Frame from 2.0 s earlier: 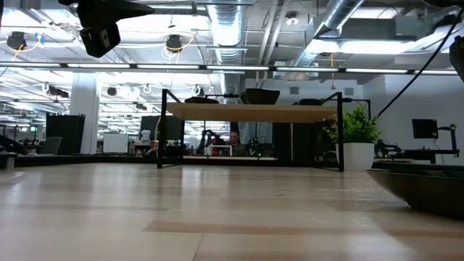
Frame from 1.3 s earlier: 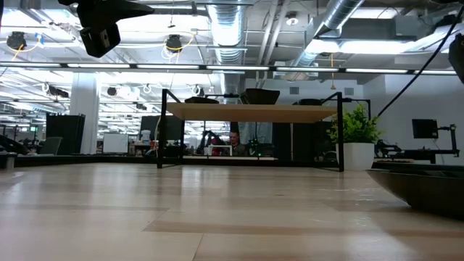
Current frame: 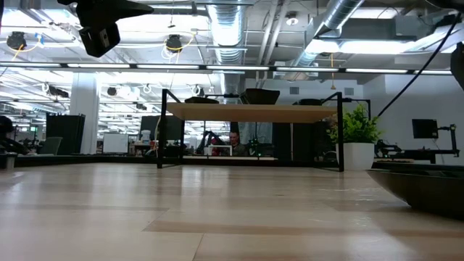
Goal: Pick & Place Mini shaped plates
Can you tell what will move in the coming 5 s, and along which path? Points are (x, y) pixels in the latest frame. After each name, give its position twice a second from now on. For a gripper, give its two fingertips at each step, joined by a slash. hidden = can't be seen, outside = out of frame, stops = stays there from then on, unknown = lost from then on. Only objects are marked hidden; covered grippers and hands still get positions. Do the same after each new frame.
small black plate: hidden hidden (396, 52) (270, 30) (224, 66) (212, 84) (205, 94) (197, 105) (188, 99) stops
robot's left gripper: (151, 9)/outside (151, 9)/outside (148, 4)/outside outside (171, 15)/(167, 7) (176, 48)/(172, 54) (180, 62)/(182, 60) (179, 66)/(183, 57) (178, 84)/(182, 78) (178, 84)/(182, 79) (178, 81)/(181, 75)
robot's right gripper: outside outside (410, 51)/(410, 51) (280, 41)/(280, 41) (234, 80)/(234, 80) (224, 93)/(224, 93) (221, 95)/(221, 95) (215, 104)/(215, 104) (209, 99)/(209, 99) stops

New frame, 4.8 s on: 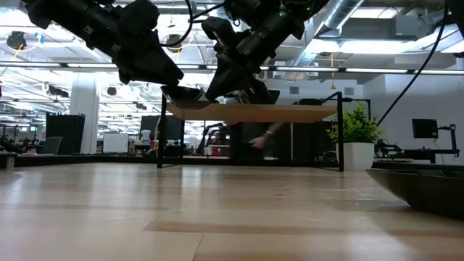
small black plate: (187, 98) (187, 97) (185, 95) (185, 95) (184, 95) (184, 96) (182, 93) (180, 90) stops
robot's right gripper: (207, 97)/(207, 97) (207, 98)/(207, 98) (205, 96)/(205, 96) (204, 95)/(204, 95) (204, 95)/(204, 95) (204, 95)/(204, 95) (200, 91)/(200, 91) stops

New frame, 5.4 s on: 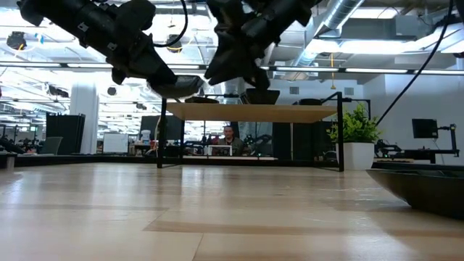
small black plate: (176, 86) (180, 61) (188, 35) (196, 50) (204, 85) (203, 96) (202, 100) stops
robot's left gripper: (175, 80)/(175, 80) (174, 58)/(174, 58) (180, 30)/(180, 30) (191, 48)/(191, 47) (197, 83)/(198, 83) (196, 86)/(198, 84) (196, 85)/(199, 83) (198, 18)/(199, 13) (179, 25)/(180, 18) (177, 33)/(177, 25) (177, 31)/(178, 23)
robot's right gripper: (205, 80)/(208, 85) (228, 29)/(230, 34) outside (256, 14)/(258, 19) (256, 28)/(258, 31) (257, 29)/(259, 32) (258, 31)/(260, 34) (294, 51)/(295, 54) (359, 68)/(354, 75) (420, 114)/(414, 121) (422, 165)/(415, 170)

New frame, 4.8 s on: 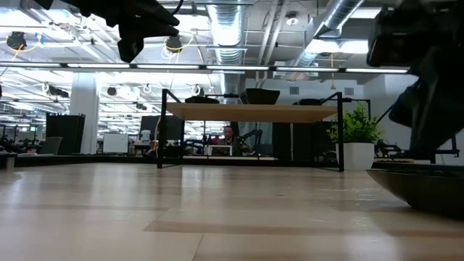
small black plate: (435, 191) (436, 192) (436, 193) (415, 182) (316, 130) (242, 83) (209, 61) (212, 71) (204, 98) (202, 105) (201, 104)
robot's left gripper: (177, 32)/(177, 24) (177, 31)/(178, 23) (177, 31)/(178, 23) (177, 31)/(178, 23) (178, 29)/(178, 21) (175, 36)/(177, 28) (171, 57)/(173, 50) (178, 51)/(179, 45) (180, 72)/(184, 61) (177, 98)/(182, 92) (176, 99)/(182, 95)
robot's right gripper: (425, 146)/(419, 151) (442, 188)/(434, 192) (439, 183)/(431, 187) (433, 178)/(432, 178) (336, 137)/(336, 137) (231, 81)/(231, 82) (221, 64)/(221, 65) (224, 72)/(224, 72) (221, 96)/(221, 96) (218, 103)/(218, 103) (216, 101)/(216, 101)

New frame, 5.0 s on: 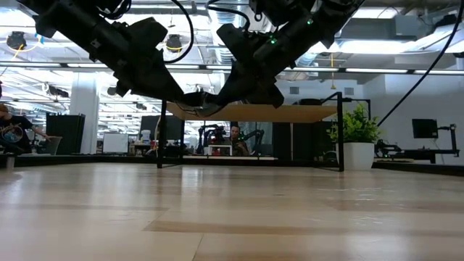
small black plate: (201, 104) (200, 103) (200, 103) (197, 98) (197, 98) (197, 98) (196, 100) (187, 110) (179, 120) (173, 131) (175, 148)
robot's left gripper: (176, 99)/(182, 95) (177, 99)/(181, 95) (178, 98)/(181, 95) (181, 94)/(185, 90) (181, 93)/(185, 90) (182, 92)/(184, 91) stops
robot's right gripper: (216, 101)/(216, 101) (215, 100)/(216, 100) (216, 100)/(216, 100) (214, 96)/(214, 96) (214, 96)/(214, 96) (213, 96)/(213, 96) (213, 96)/(214, 96) (211, 94)/(215, 97) (214, 84)/(217, 87) (216, 81)/(219, 84) (222, 85)/(225, 88)

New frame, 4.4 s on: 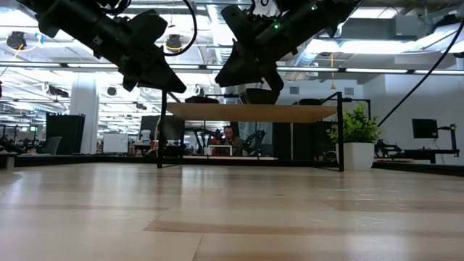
small black plate: (173, 128) (175, 145) (177, 161) (178, 168) stops
robot's left gripper: (184, 90)/(185, 89) (184, 90)/(185, 89) (171, 111)/(174, 107) (145, 142)/(151, 136) (150, 140)/(156, 133) (152, 138)/(158, 131) (154, 144)/(159, 138) (166, 153)/(171, 145) (166, 154)/(170, 146) (163, 162)/(167, 155) (164, 160)/(168, 153)
robot's right gripper: (216, 81)/(219, 84) (220, 83)/(223, 86) (223, 87)/(226, 89) (223, 87)/(226, 89) (221, 85)/(224, 89) (223, 89)/(226, 92) (223, 89)/(226, 92) (225, 90)/(228, 94) stops

